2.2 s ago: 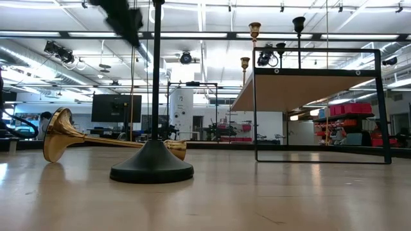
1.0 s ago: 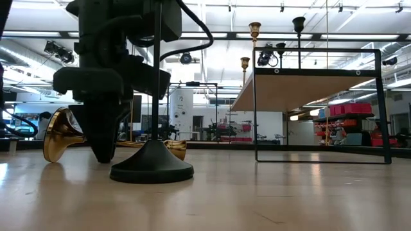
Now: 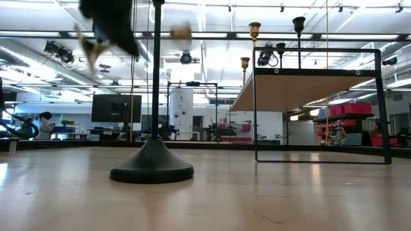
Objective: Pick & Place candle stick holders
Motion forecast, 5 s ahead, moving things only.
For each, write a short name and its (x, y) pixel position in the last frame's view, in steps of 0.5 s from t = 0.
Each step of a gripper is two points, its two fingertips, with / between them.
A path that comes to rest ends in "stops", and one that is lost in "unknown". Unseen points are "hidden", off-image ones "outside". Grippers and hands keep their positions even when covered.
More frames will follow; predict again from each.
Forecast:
tall gold candlestick holder: (131, 35) hidden hidden hidden hidden (247, 8) (258, 10) (259, 27) (266, 35) (268, 36) (270, 37)
robot's left gripper: (137, 51)/(137, 51) outside outside outside outside outside outside outside outside outside outside
robot's right gripper: outside outside outside outside outside outside outside (253, 16)/(253, 16) (259, 34)/(259, 34) (264, 37)/(264, 38) (262, 32)/(266, 37)

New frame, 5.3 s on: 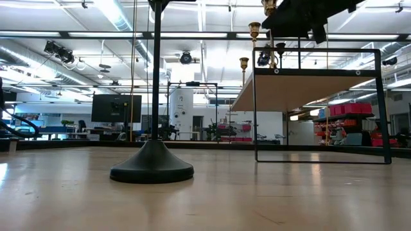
tall black candlestick holder: (155, 94) (155, 94) (155, 94) (155, 94) (156, 94) (159, 93) (161, 92) (216, 48) (270, 3) (267, 4) (263, 8)
robot's left gripper: outside outside (180, 23)/(176, 8) (147, 26)/(134, 4) (158, 53)/(148, 38) (176, 60)/(173, 49) (176, 55)/(176, 54) (206, 8)/(206, 7) outside outside outside
robot's right gripper: (262, 27)/(267, 34) (274, 17)/(279, 25) outside/(300, 11) outside outside outside outside outside outside outside outside

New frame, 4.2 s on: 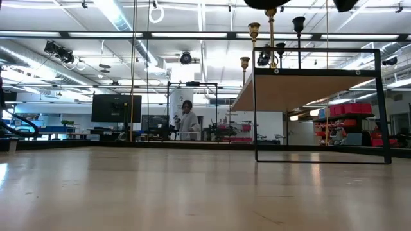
tall black candlestick holder: (267, 2) (267, 6) (260, 8) (258, 8) (258, 8) (272, 5) (316, 2) (342, 9) (355, 17) (349, 26) (346, 29)
robot's right gripper: outside outside outside outside outside outside outside outside outside (334, 28)/(334, 28) (332, 30)/(332, 30)

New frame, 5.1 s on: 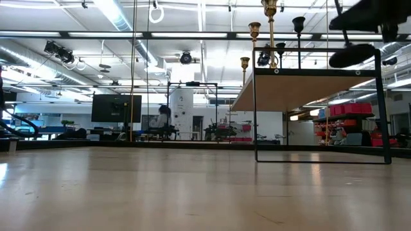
tall black candlestick holder: (345, 28) (324, 23) (328, 30) (330, 35) stops
robot's right gripper: (330, 25)/(330, 25) (309, 11)/(309, 11) (314, 25)/(314, 25) (315, 37)/(315, 37) (316, 37)/(316, 37) (315, 38)/(315, 40) (315, 38)/(315, 41) (319, 30)/(319, 36) (333, 10)/(330, 25) (360, 1)/(352, 17) outside/(365, 3)

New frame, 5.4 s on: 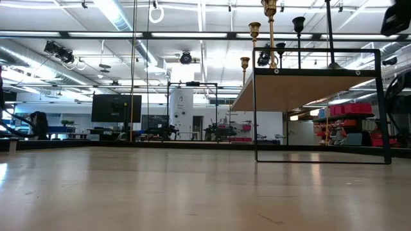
robot's left gripper: outside (241, 27)/(245, 13) (210, 58)/(209, 46) (160, 101)/(154, 93) (146, 118)/(145, 113) (137, 130)/(136, 123) (139, 130)/(138, 124) (140, 130)/(140, 124) (126, 141)/(125, 137) (127, 140)/(126, 135) (135, 93)/(132, 81)
robot's right gripper: outside outside/(372, 15) outside/(372, 21) outside/(372, 21) outside/(359, 23) (328, 40)/(330, 54) (327, 52)/(334, 63) (327, 53)/(334, 63) (335, 23)/(323, 36) (343, 37)/(327, 48) (337, 40)/(324, 50)

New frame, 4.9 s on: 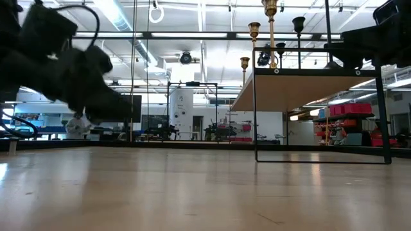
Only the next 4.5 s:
robot's left gripper: (133, 113)/(131, 104) (132, 22)/(124, 0) outside (104, 44)/(91, 37) (106, 39)/(94, 31) stops

